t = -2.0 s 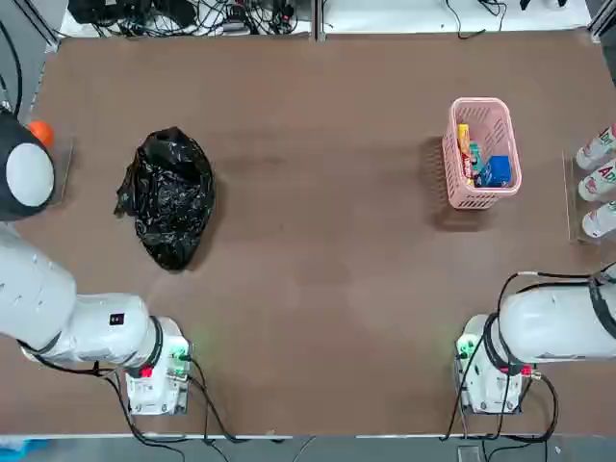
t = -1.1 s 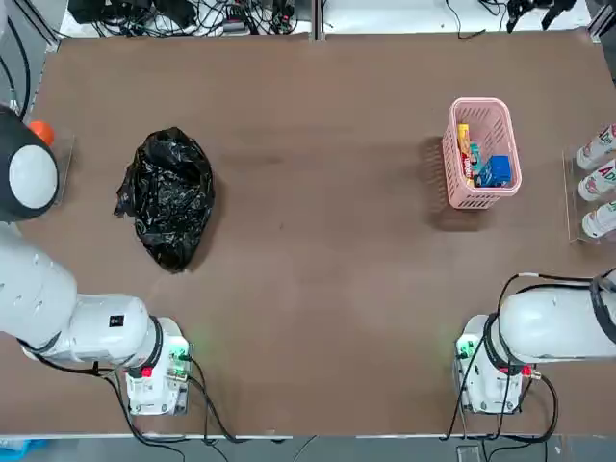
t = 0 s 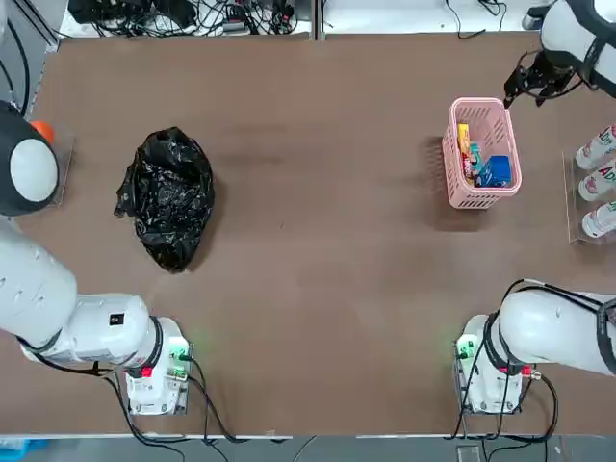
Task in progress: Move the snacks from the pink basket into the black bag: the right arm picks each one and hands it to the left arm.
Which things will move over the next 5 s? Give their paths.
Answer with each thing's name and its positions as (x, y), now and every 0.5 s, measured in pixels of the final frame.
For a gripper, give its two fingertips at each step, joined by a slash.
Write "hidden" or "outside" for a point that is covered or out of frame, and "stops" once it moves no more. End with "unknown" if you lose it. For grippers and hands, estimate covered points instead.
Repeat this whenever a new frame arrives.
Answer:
right gripper: (506, 107)/(538, 105) (504, 136)/(535, 135) (504, 155)/(534, 157) (498, 158)/(527, 160) (491, 161)/(520, 163) (488, 164)/(516, 166) (486, 164)/(514, 167) (484, 166)/(511, 169) (483, 166)/(510, 170) (480, 167)/(505, 172) (482, 168)/(501, 172)

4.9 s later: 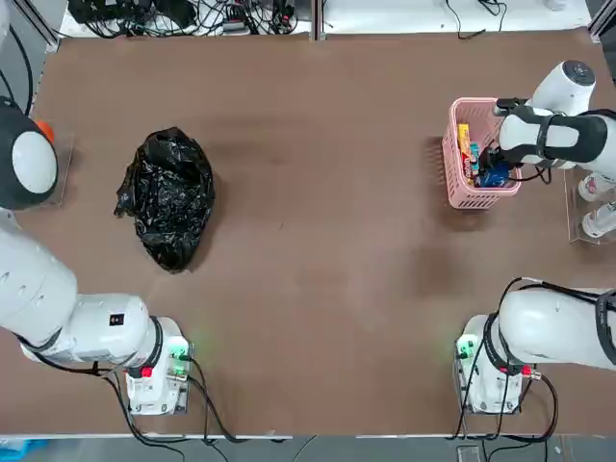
blue cookie box: (494, 173) (492, 173) (492, 173) (494, 171) (500, 162) (511, 145) (521, 128) (492, 121) (449, 118) (392, 113) (336, 106)
left gripper: outside outside outside outside outside outside outside outside (136, 39)/(162, 20) (161, 48)/(183, 26) (197, 64)/(217, 38)
right gripper: (481, 167)/(501, 171) (483, 168)/(499, 172) (483, 168)/(499, 172) (486, 163)/(502, 167) (495, 150)/(510, 154) (508, 128)/(523, 132) (520, 106)/(536, 110) (493, 97)/(508, 103) (453, 92)/(466, 102) (399, 91)/(411, 104) (345, 85)/(355, 104)

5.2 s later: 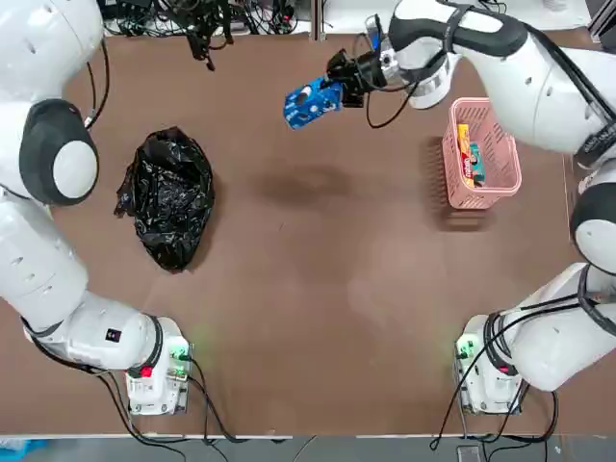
blue cookie box: (314, 102) (285, 87) (271, 81) (265, 81) (261, 80) (258, 80) (257, 81) (255, 81) (246, 84) (232, 88) (203, 103)
left gripper: (213, 70)/(231, 43) (240, 74)/(254, 47) (253, 75)/(263, 47) (251, 78)/(260, 49) (246, 85)/(257, 57) (245, 90)/(256, 63) (248, 91)/(254, 69) (248, 91)/(252, 71) (238, 94)/(244, 74) (223, 99)/(231, 79) (194, 112)/(204, 95)
right gripper: (323, 82)/(332, 104) (297, 67)/(306, 91) (282, 62)/(291, 87) (276, 63)/(285, 89) (272, 62)/(281, 89) (269, 62)/(279, 90) (267, 63)/(278, 91) (265, 53)/(275, 91) (266, 40)/(276, 84) (274, 27)/(283, 72) (317, 21)/(333, 56)

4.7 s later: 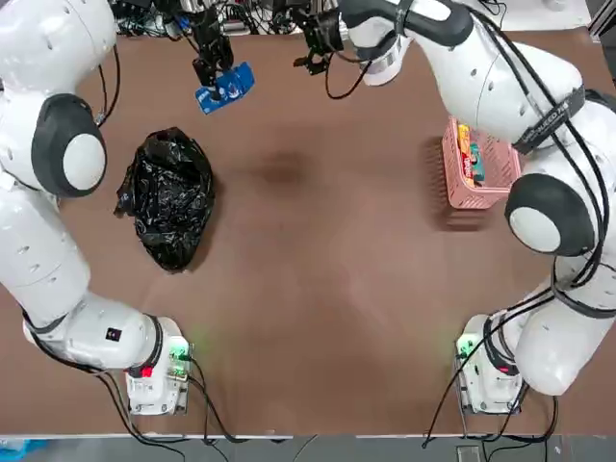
blue cookie box: (225, 88) (189, 114) (167, 160) (169, 177) (171, 193) stops
left gripper: (216, 99)/(224, 79) (180, 121)/(191, 106) (159, 162)/(173, 150) (154, 167)/(177, 154) (150, 173)/(180, 157) (140, 150)/(174, 134) (115, 91)/(147, 73) (100, 47)/(131, 31) outside outside outside
right gripper: (284, 19)/(294, 64) (339, 22)/(359, 51) (387, 36)/(413, 50) (430, 58)/(458, 64) (474, 81)/(502, 79) (484, 106)/(511, 104) (478, 131)/(503, 130) (471, 145)/(495, 144) (466, 150)/(489, 150) (464, 152)/(486, 153) (463, 153)/(484, 155)

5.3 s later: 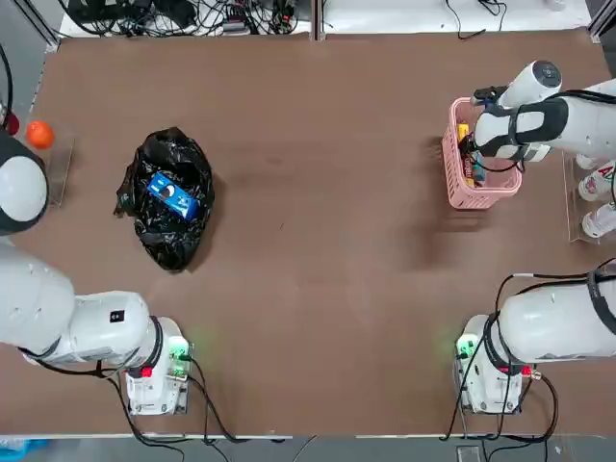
yellow snack packet: (466, 156) (466, 156) (467, 156) (468, 156) (469, 156) (471, 156) (472, 155) (472, 155) (476, 152) (483, 144) (487, 130)
right gripper: (462, 154)/(483, 157) (461, 155)/(482, 158) (461, 155)/(480, 160) (461, 156)/(479, 161) (462, 157)/(477, 161) (464, 157)/(476, 160) (464, 157)/(476, 159) (465, 157)/(476, 159) (468, 152)/(480, 153) (476, 142)/(487, 140) (481, 128)/(492, 124)

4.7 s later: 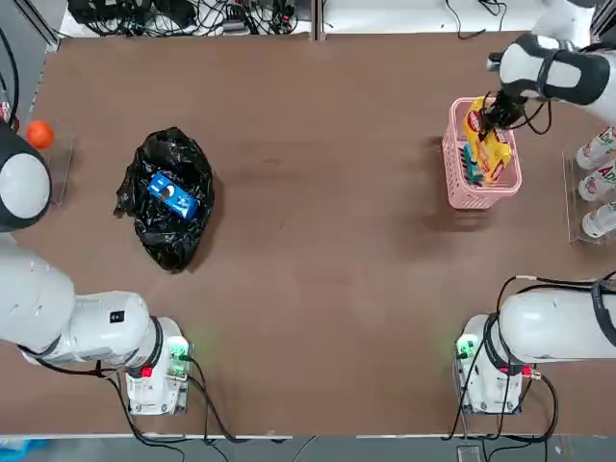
yellow snack packet: (486, 140) (488, 123) (460, 113) (412, 108) (364, 103) (328, 96) (300, 86) (276, 79) (265, 81) (254, 94) (251, 101)
left gripper: outside outside outside outside outside outside outside (219, 70)/(241, 42) (221, 59)/(240, 30) (226, 58)/(246, 29) (231, 67)/(250, 38)
right gripper: (480, 137)/(491, 134) (482, 122)/(492, 118) (453, 112)/(463, 108) (405, 107)/(413, 101) (356, 102)/(363, 94) (321, 95)/(327, 86) (293, 86)/(301, 78) (269, 79)/(277, 71) (259, 82)/(267, 74) (249, 97)/(256, 89) (246, 106)/(253, 96)

